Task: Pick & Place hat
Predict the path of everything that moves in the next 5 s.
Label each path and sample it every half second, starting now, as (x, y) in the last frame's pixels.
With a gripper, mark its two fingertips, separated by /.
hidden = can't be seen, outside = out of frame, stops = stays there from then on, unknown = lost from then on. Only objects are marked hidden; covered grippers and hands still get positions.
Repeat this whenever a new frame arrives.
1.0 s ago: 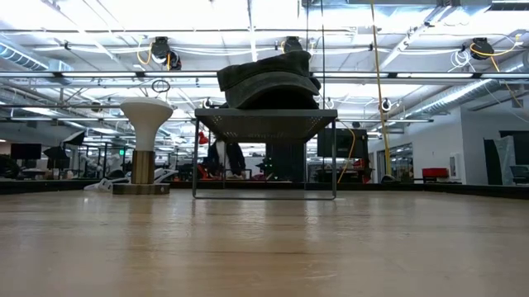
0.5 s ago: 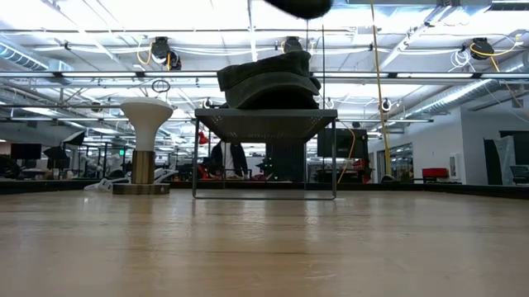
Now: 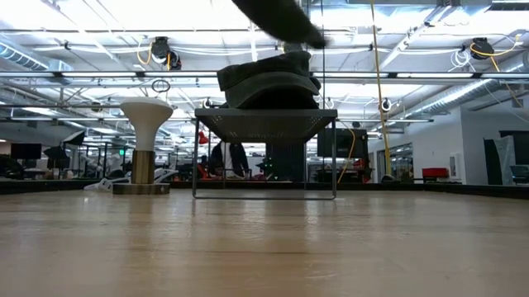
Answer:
dark cap: (274, 12) (265, 23) (260, 35) (262, 45) (265, 55) (266, 59) (268, 57) stops
robot's left gripper: outside outside outside (268, 11)/(267, 12) (272, 62)/(271, 63) (273, 79)/(271, 81) (268, 69)/(268, 74) (254, 6)/outside outside outside outside

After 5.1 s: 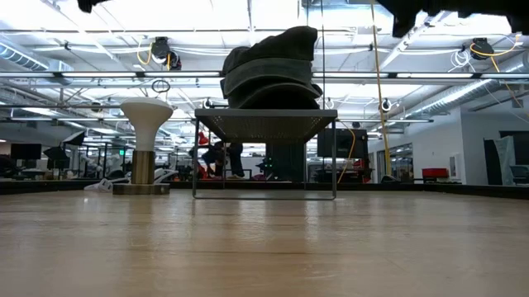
robot's left gripper: outside (137, 24)/(135, 1) (140, 49)/(136, 27) (146, 71)/(143, 51) (144, 83)/(146, 65) (144, 93)/(147, 76) stops
robot's right gripper: outside (389, 5)/(379, 18) (405, 31)/(394, 44) (412, 38)/(400, 49) (400, 49)/(392, 58) (394, 79)/(390, 85) (401, 105)/(399, 110) (401, 103)/(400, 109) (400, 97)/(398, 104) stops

